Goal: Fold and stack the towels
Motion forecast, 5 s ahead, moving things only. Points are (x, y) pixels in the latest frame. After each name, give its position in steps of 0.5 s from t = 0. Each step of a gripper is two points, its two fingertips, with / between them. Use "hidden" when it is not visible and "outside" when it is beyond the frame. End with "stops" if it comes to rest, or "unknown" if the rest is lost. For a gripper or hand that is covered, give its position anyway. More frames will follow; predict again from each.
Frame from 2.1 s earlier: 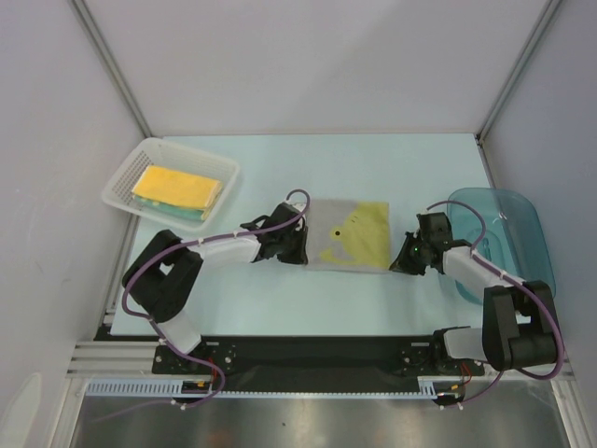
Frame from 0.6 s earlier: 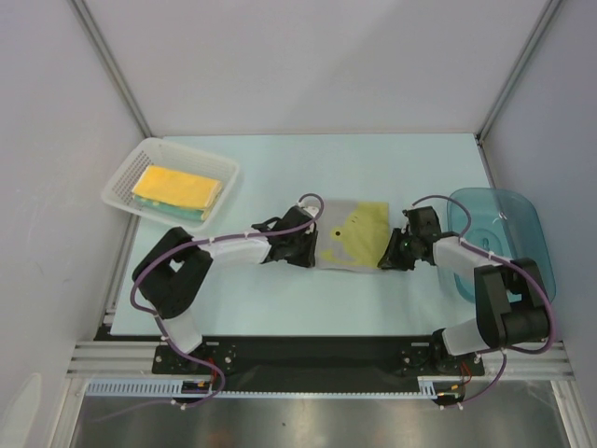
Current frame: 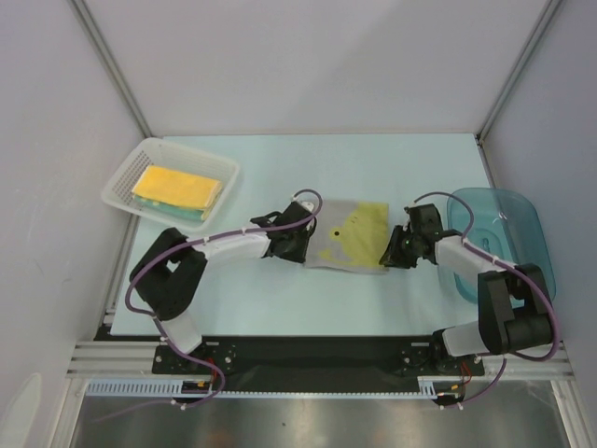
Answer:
robot's left gripper: (295, 255)/(303, 257) (313, 198)/(322, 200) (307, 204)/(315, 207) (303, 201)/(314, 205) (307, 191)/(316, 198) (307, 195)/(314, 202) (310, 200)/(316, 205) (308, 195)/(315, 202) (312, 202)/(312, 202) (312, 201)/(312, 201) (309, 192)/(309, 192)
robot's right gripper: (380, 261)/(385, 263) (378, 206)/(382, 207) (378, 207)/(382, 209) (380, 199)/(386, 201) (386, 195)/(394, 198) (383, 200)/(388, 201) (384, 202)/(387, 203) (384, 202)/(387, 203) (386, 204)/(386, 204) (386, 200)/(386, 200) (384, 193)/(384, 193)

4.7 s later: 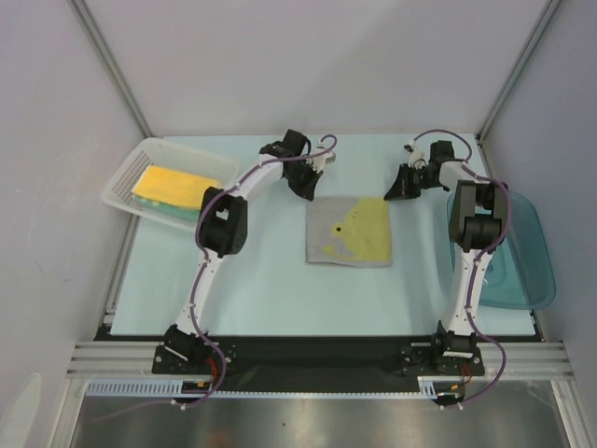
robot's left gripper: (312, 199)/(312, 199) (309, 182)/(309, 182) (307, 184)/(307, 184) (305, 190)/(305, 190) (305, 202)/(305, 202) (303, 218)/(303, 218) (302, 228)/(302, 228) (303, 234)/(303, 234) (303, 237)/(303, 237) (296, 242)/(301, 249) (307, 237)/(315, 242)
robot's right gripper: (386, 198)/(386, 198) (382, 190)/(382, 190) (387, 185)/(387, 185) (387, 191)/(387, 191) (388, 199)/(388, 199) (385, 217)/(385, 217) (385, 223)/(385, 223) (386, 230)/(386, 230) (385, 239)/(385, 239) (379, 230)/(386, 231) (370, 239)/(373, 240)

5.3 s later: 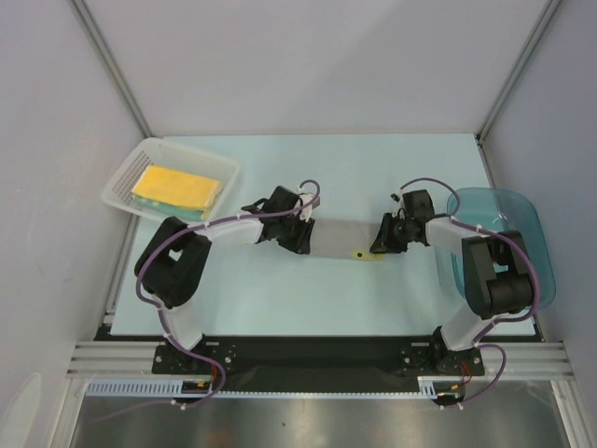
grey and yellow towel: (342, 239) (343, 239) (343, 238) (343, 238) (342, 237) (341, 237) (342, 237) (342, 238) (341, 239) (327, 240) (291, 233)
robot's left gripper: (302, 248)/(309, 252) (313, 233)/(322, 237) (313, 253)/(321, 256) (306, 221)/(316, 224) (297, 218)/(307, 219) (289, 222)/(303, 224) (294, 232)/(307, 233) (300, 234)/(312, 235) (309, 239)/(309, 239) (291, 235)/(291, 235) (258, 218)/(258, 218)
robot's right gripper: (372, 249)/(374, 250) (369, 243)/(371, 243) (372, 253)/(374, 254) (372, 236)/(374, 237) (375, 243)/(377, 244) (376, 248)/(379, 249) (376, 254)/(378, 255) (375, 243)/(379, 244) (376, 240)/(380, 242) (376, 238)/(382, 240) (370, 235)/(390, 243)

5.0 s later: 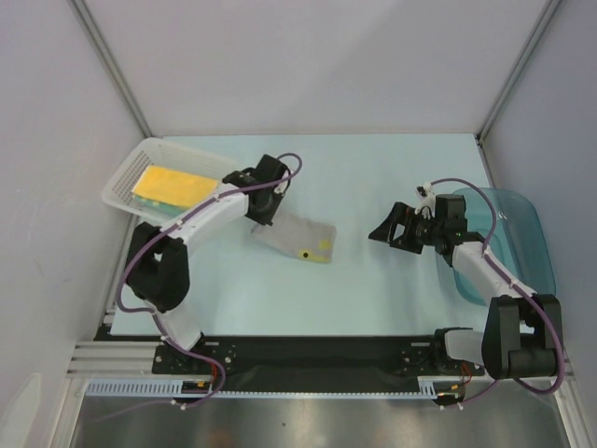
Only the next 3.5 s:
grey and yellow towel: (295, 235) (237, 202) (218, 189) (202, 184) (189, 185) (186, 186) (182, 186) (179, 186)
robot's left gripper: (261, 221)/(261, 221) (207, 182)/(207, 182) (174, 171)/(174, 171) (160, 171)/(160, 171) (154, 168)/(154, 168) (126, 167)/(154, 175) (185, 160)/(216, 165) (274, 194)/(303, 207)
robot's right gripper: (370, 236)/(390, 243) (368, 233)/(386, 240) (366, 231)/(384, 238) (366, 229)/(384, 237) (367, 229)/(385, 237) (368, 229)/(387, 237) (368, 214)/(390, 221) (385, 198)/(410, 205)

